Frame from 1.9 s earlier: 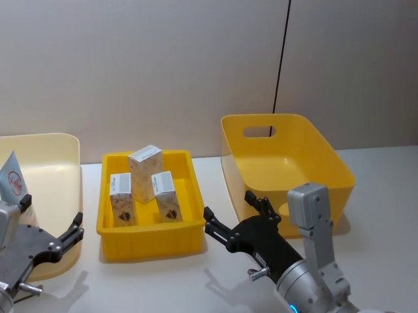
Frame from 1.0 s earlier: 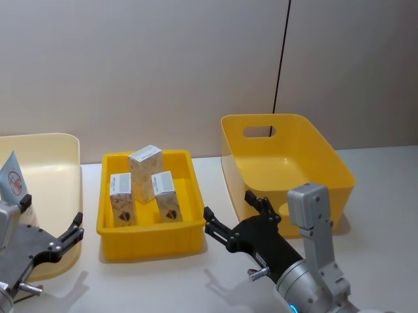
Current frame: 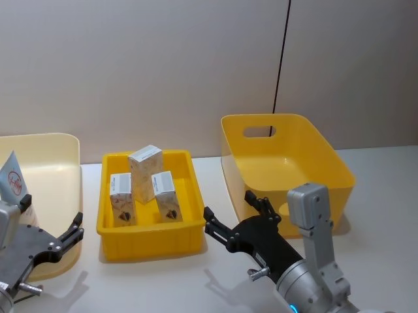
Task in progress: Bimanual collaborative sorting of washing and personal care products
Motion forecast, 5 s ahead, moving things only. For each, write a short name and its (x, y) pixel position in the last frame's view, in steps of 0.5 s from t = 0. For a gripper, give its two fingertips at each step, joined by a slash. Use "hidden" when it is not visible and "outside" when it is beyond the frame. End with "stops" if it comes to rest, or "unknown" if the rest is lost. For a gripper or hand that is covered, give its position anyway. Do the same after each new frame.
blue and white cleanser tube: (18, 200) (18, 200) (18, 200) (18, 200) (18, 200) (18, 200) (18, 200) (18, 200) (19, 200) (27, 198) (31, 196)
robot's left gripper: (26, 194)/(76, 212) (26, 194)/(76, 212) (26, 194)/(76, 212) (23, 192)/(74, 209) (8, 197)/(60, 212) outside/(43, 211) outside/(25, 199) outside/(33, 190) (0, 179)/(43, 182) (16, 177)/(36, 179) (22, 177)/(33, 178)

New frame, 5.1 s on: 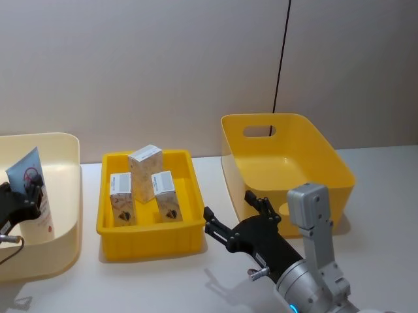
blue and white cleanser tube: (31, 196) (31, 171) (63, 173) (96, 174) (118, 183) (124, 188) stops
robot's left gripper: (22, 174)/(33, 175) (22, 143)/(33, 145) (43, 126)/(53, 129) (89, 138)/(97, 143) (115, 153)/(124, 158) (121, 157)/(129, 162) (123, 158)/(131, 164) stops
robot's right gripper: (206, 212)/(246, 195) (206, 212)/(246, 195) (206, 212)/(246, 195) (206, 212)/(246, 195) (206, 212)/(246, 195) (203, 213)/(243, 195) (181, 215)/(219, 192) (145, 227)/(181, 197) (125, 234)/(161, 202) (113, 235)/(150, 202) (110, 232)/(148, 200)

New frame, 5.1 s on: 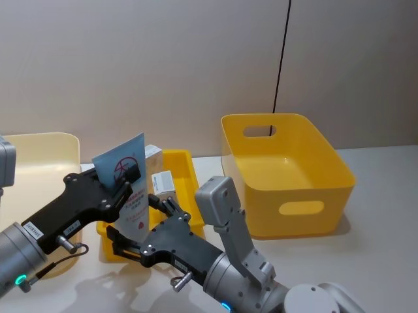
blue and white cleanser tube: (126, 190) (126, 190) (126, 190) (126, 190) (126, 190) (126, 190) (126, 190) (126, 192) (125, 193) (165, 180) (227, 145)
robot's left gripper: (124, 159)/(132, 164) (124, 159)/(132, 164) (124, 159)/(132, 164) (124, 159)/(132, 164) (124, 159)/(132, 164) (124, 159)/(132, 164) (124, 159)/(132, 164) (123, 157)/(135, 164) (116, 151)/(145, 169) (111, 150)/(148, 172) (111, 150)/(148, 172)
robot's right gripper: (110, 231)/(148, 200) (110, 227)/(149, 197) (107, 219)/(145, 190) (106, 217)/(145, 189) (108, 218)/(147, 189) (106, 223)/(144, 192) (108, 222)/(137, 198) (110, 221)/(133, 201) (112, 219)/(133, 202) (152, 201)/(170, 188) (209, 167)/(227, 157)

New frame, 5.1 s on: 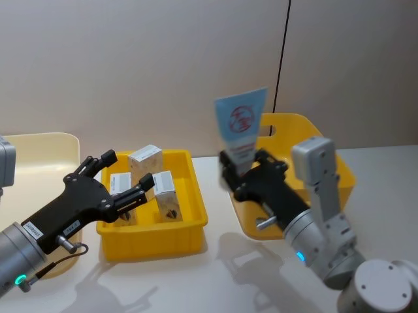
blue and white cleanser tube: (240, 138) (298, 102) (319, 103) (313, 126) (308, 150) (305, 169) (304, 178) stops
robot's left gripper: (111, 150)/(148, 172) (111, 150)/(148, 172) (111, 150)/(148, 172) (111, 150)/(148, 172) (111, 150)/(148, 172) (111, 150)/(148, 172) (111, 150)/(148, 172) (111, 150)/(148, 172) (111, 150)/(148, 172) (100, 159)/(139, 181) (73, 176)/(116, 196)
robot's right gripper: (223, 156)/(241, 147) (279, 116)/(299, 109) (302, 116)/(322, 111) (298, 136)/(317, 132) (289, 144)/(320, 138) (284, 148)/(324, 140) (283, 141)/(324, 133) (284, 116)/(328, 109) (284, 106)/(330, 98) (266, 127)/(310, 118) (227, 179)/(268, 165)

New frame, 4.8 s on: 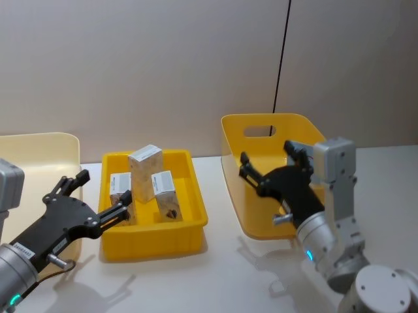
robot's left gripper: (84, 170)/(126, 190) (56, 184)/(101, 203) (28, 194)/(78, 212) stops
robot's right gripper: (243, 158)/(285, 145) (210, 206)/(250, 190) (206, 212)/(246, 195) (206, 212)/(246, 195) (201, 209)/(240, 190) (189, 202)/(227, 183) (171, 204)/(208, 182) (163, 203)/(201, 183) (157, 202)/(196, 183) (154, 202)/(194, 184) (152, 201)/(191, 183)

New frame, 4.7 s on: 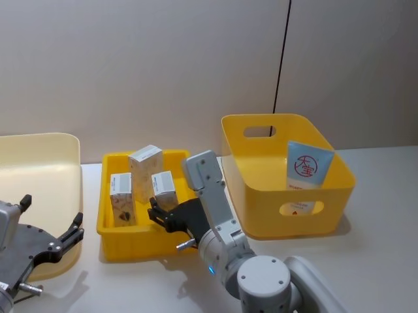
beige patterned carton with white top: (167, 198) (168, 197) (169, 197) (169, 196) (172, 188) (179, 161) (205, 129) (259, 112) (282, 127) (285, 141) (275, 152)
robot's right gripper: (154, 202)/(193, 185) (150, 200)/(189, 181) (151, 196)/(184, 181) (159, 192)/(176, 183) (160, 185)/(178, 177) (167, 157)/(186, 149) (192, 120)/(213, 114) (250, 108)/(272, 103) (276, 123)/(298, 119) (278, 136)/(300, 132) (265, 146)/(286, 142)

